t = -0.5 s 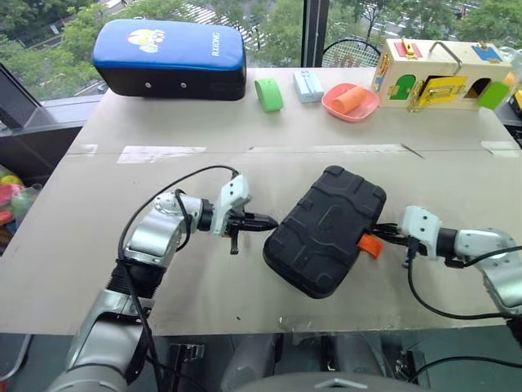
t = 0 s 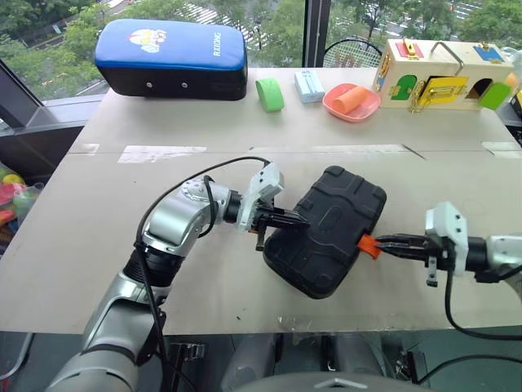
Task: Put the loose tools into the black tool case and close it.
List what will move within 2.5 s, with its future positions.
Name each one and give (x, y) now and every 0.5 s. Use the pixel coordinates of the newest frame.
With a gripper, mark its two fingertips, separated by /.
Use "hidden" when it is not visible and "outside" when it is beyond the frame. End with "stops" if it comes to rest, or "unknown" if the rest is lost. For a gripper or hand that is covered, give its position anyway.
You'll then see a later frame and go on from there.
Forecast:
left gripper: (309, 222)/(308, 225) (310, 223)/(309, 226) (312, 223)/(312, 226) (315, 222)/(314, 225) (321, 217)/(320, 220) (326, 212)/(325, 216)
right gripper: (375, 239)/(375, 244) (374, 232)/(372, 236) (369, 243)/(369, 247) (386, 258)/(385, 263) (364, 249)/(363, 254) (366, 242)/(365, 247)

